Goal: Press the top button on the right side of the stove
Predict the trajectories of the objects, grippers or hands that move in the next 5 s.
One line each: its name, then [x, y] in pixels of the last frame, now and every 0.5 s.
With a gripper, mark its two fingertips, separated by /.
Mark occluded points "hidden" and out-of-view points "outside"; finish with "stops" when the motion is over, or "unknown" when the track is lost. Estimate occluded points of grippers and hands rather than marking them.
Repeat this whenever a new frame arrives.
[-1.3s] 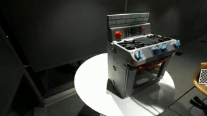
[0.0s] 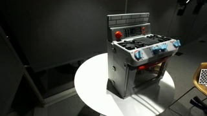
black robot gripper: [180, 15]/[195, 14] [166, 21]/[180, 19] [156, 24]/[170, 22] [151, 26]/[165, 23] [148, 27]/[161, 24] [146, 28]/[159, 26] [146, 29]/[159, 26] [147, 29]/[159, 26] [158, 24]/[172, 21] [172, 14]/[185, 11] [192, 4]/[204, 2]

